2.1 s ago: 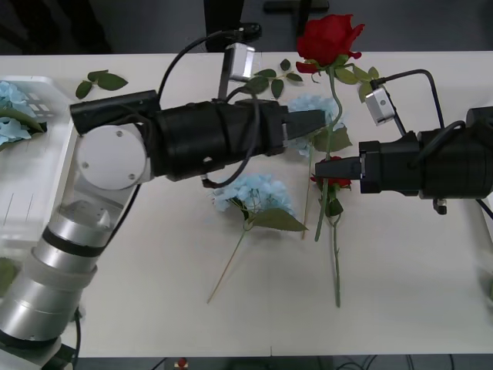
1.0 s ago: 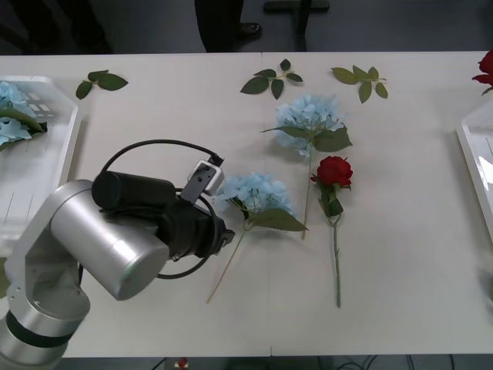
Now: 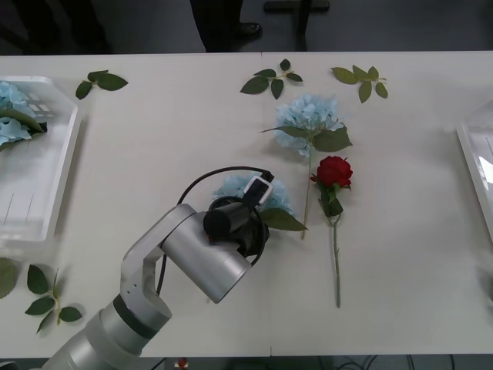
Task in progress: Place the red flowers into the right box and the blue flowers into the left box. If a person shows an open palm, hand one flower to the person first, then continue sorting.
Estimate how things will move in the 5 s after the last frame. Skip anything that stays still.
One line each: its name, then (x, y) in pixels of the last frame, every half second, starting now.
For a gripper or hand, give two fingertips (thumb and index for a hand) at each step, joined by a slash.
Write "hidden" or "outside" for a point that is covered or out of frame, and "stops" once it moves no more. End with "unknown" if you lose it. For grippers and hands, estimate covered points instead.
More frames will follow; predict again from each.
red rose with leaves: (334, 210) (334, 210) (334, 210) (334, 210) (334, 210) (334, 210) (334, 210) (334, 210) (338, 209) (359, 200) (428, 170)
blue hydrangea with one broad leaf: (253, 217) (253, 217) (249, 211) (186, 170) (40, 91) hidden hidden hidden hidden hidden hidden
robot's left gripper: (263, 230)/(233, 210) (264, 239)/(239, 219) (243, 233)/(243, 232) (210, 184)/(210, 184) (35, 123)/(34, 123) outside outside outside outside outside (48, 122)/(11, 121)
robot's right gripper: outside outside (485, 183)/outside (405, 196)/(444, 194) (349, 222)/(388, 217) (317, 231)/(356, 223) (319, 239)/(356, 231) (321, 236)/(357, 227) (340, 229)/(345, 227) (357, 219)/(358, 219) (459, 183)/(460, 184)

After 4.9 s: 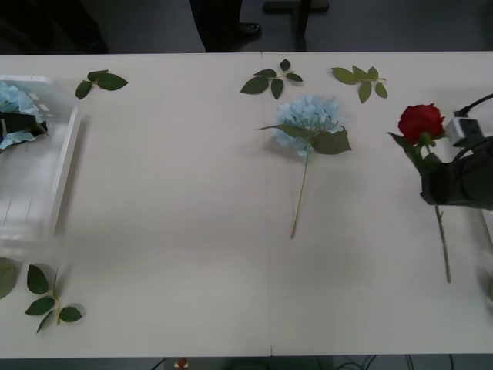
red rose with leaves: (428, 170) hidden hidden hidden (490, 146) hidden hidden (490, 146) stops
blue hydrangea with two leaves: (308, 143) (308, 143) (308, 143) (308, 143) (308, 143) (308, 143) (308, 143) (308, 143) (308, 143) (308, 134) (308, 87)
person's hand: outside outside outside outside outside outside outside (194, 67)/(224, 85) (202, 109)/(230, 133) (211, 112)/(236, 136) (242, 96)/(258, 124)
robot's left gripper: (26, 122)/outside (135, 141)/(107, 128) (178, 189)/(168, 159) (165, 196)/(159, 161) (166, 191)/(158, 155) (166, 189)/(158, 153) stops
robot's right gripper: (427, 191)/(428, 191) outside outside outside outside (417, 167)/(458, 173) (321, 176)/(359, 180) (290, 180)/(330, 182) (289, 178)/(327, 181) (299, 177)/(310, 178) (304, 156)/(304, 156)

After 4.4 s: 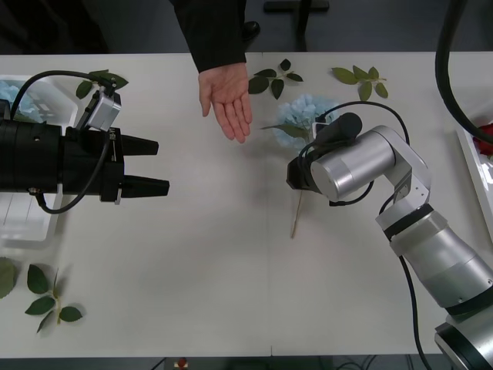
blue hydrangea with two leaves: (308, 143) (308, 96) (308, 49) (308, 12) hidden hidden (276, 3) hidden hidden hidden hidden
person's hand: (205, 115)/(232, 139) (235, 99)/(253, 126) (266, 83)/(275, 114) (292, 67)/(296, 101) (297, 53)/(314, 87) (293, 44)/(310, 80) (277, 22)/(290, 59) outside outside outside outside
robot's left gripper: (166, 186)/(158, 150) (166, 186)/(158, 150) (166, 186)/(158, 150) (166, 186)/(158, 150) (166, 186)/(158, 150) (166, 186)/(158, 150) (166, 186)/(158, 150) (161, 180)/(153, 144) (116, 166)/(114, 119) (115, 165)/(119, 111) (125, 183)/(131, 130)
robot's right gripper: (296, 177)/(313, 178) (303, 169)/(304, 169) (306, 78)/(307, 78) (301, 26)/(302, 26) outside outside (280, 16)/outside (355, 93)/(408, 58) (371, 136)/(408, 85) (406, 163)/(427, 107) (441, 169)/(454, 115)

